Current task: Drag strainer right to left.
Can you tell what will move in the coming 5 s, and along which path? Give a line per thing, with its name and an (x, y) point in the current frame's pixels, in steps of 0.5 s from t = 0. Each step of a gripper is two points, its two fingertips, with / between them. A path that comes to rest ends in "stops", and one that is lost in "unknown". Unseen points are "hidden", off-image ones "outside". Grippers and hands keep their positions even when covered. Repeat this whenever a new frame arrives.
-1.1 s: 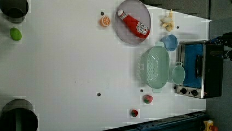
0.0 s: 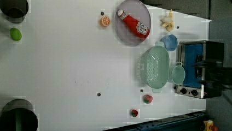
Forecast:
green oval strainer: (154, 67) (154, 67) (154, 67) (153, 68) (149, 69) (142, 70) (129, 73) (117, 72) (107, 70) (96, 69) (86, 69)
black robot gripper: (192, 65)/(199, 82) (167, 65)/(172, 80) (148, 64)/(151, 79) (147, 63)/(146, 79) (142, 64)/(141, 80) (133, 65)/(132, 82) (120, 68)/(119, 85) (106, 66)/(106, 85) (94, 63)/(93, 83) (83, 63)/(81, 83) (80, 61)/(81, 81)

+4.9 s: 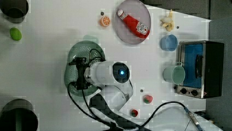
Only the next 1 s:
green oval strainer: (85, 69) (89, 71) (93, 73)
black robot gripper: (69, 64)/(70, 84) (115, 53)/(118, 74) (161, 42)/(167, 65)

